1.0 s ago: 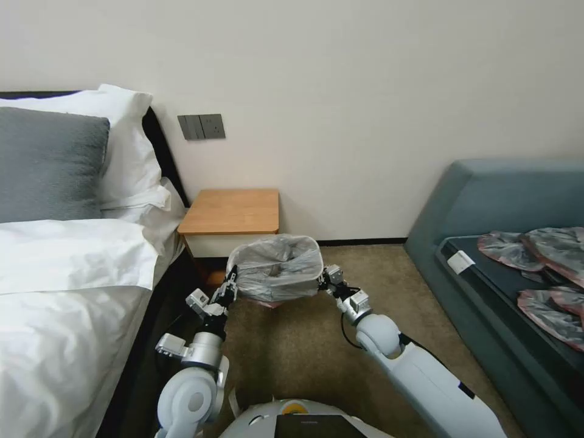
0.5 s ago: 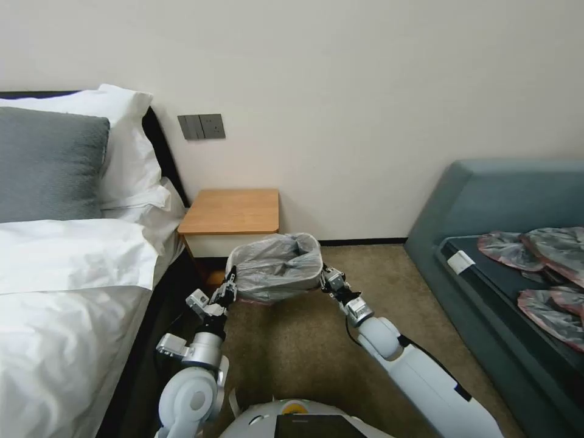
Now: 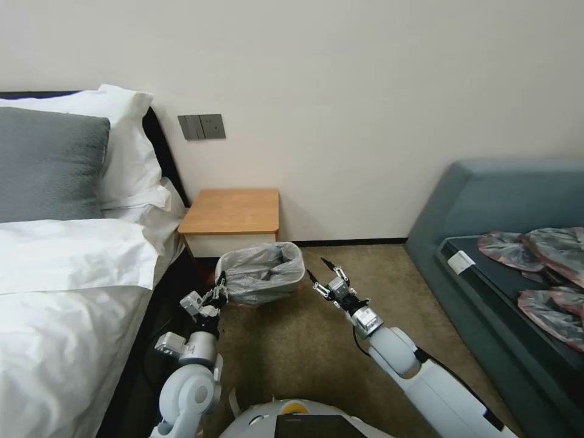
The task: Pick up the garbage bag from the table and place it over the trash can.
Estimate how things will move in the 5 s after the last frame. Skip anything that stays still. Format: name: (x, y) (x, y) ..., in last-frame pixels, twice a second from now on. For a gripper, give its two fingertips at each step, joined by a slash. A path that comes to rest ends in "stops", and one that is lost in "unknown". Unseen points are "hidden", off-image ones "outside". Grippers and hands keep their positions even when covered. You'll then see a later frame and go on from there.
pale green trash can: (260, 275) (263, 277) (266, 280) (268, 283) (268, 284) (269, 286) (274, 299) (281, 318) (277, 320) stops
translucent gray garbage bag: (260, 274) (263, 276) (265, 278) (267, 281) (267, 283) (269, 285) (275, 297) (282, 315) (279, 316) (275, 316) (274, 318)
left gripper: (223, 270)/(225, 272) (228, 270)/(231, 272) (234, 270)/(237, 271) (239, 271)/(241, 272) (239, 272)/(242, 273) (237, 274)/(239, 276) (240, 284)/(243, 286) (248, 299)/(251, 301) (244, 304)/(246, 306) (241, 306)/(244, 307) (231, 308)/(246, 303)
right gripper: (307, 269)/(321, 257) (290, 276)/(300, 265) (274, 283)/(279, 273) (263, 287)/(266, 280) (259, 288)/(262, 281) (269, 276)/(272, 270) (289, 258)/(301, 251) (311, 241)/(336, 232) (310, 245)/(336, 235) stops

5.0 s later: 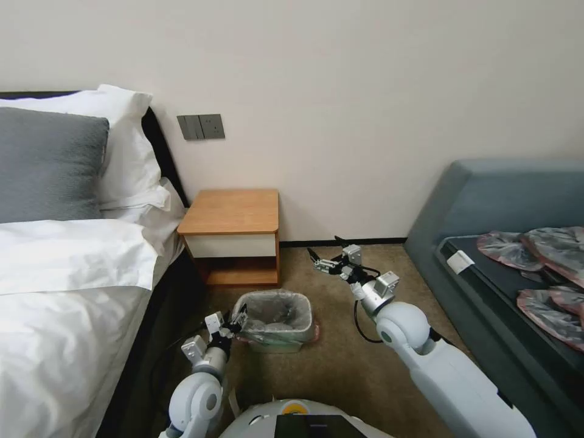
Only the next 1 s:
left gripper: (231, 308)/(246, 303) (222, 310)/(242, 301) (217, 282)/(245, 283)
right gripper: (307, 247)/(334, 235) (300, 256)/(328, 245) (314, 268)/(345, 265)

